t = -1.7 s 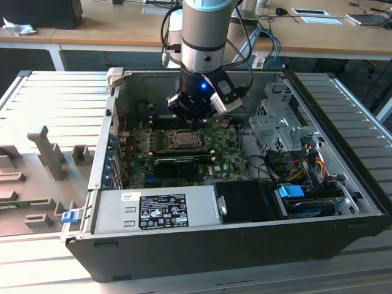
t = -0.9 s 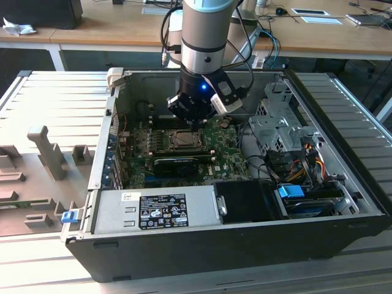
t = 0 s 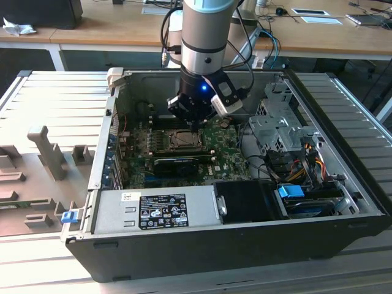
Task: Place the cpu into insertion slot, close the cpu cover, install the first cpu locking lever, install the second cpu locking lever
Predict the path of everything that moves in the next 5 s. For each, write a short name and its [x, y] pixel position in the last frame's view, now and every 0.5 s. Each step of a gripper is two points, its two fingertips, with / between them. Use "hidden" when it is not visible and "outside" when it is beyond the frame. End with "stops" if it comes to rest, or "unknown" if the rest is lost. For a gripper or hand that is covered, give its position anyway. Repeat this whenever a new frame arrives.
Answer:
gripper: [194, 132]/[194, 132] [194, 132]/[194, 132] [195, 133]/[194, 133] [195, 134]/[194, 134] [195, 134]/[195, 134] [195, 135]/[195, 135] [195, 136]/[195, 136] [195, 136]/[195, 136] [195, 137]/[195, 137] [192, 138]/[192, 139] [191, 139]/[191, 139]

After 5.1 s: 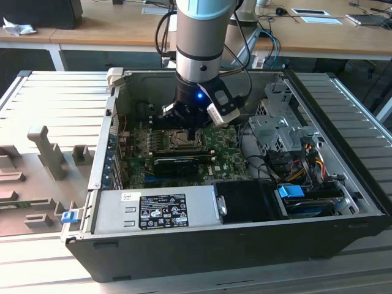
gripper: [191, 139]/[190, 139] [188, 140]/[188, 140] [183, 142]/[183, 142] [183, 143]/[183, 143] [183, 143]/[182, 143] [183, 143]/[182, 143] [181, 143]/[181, 143] [179, 145]/[178, 145] [177, 147]/[177, 147] [174, 146]/[174, 146] [174, 147]/[173, 147]

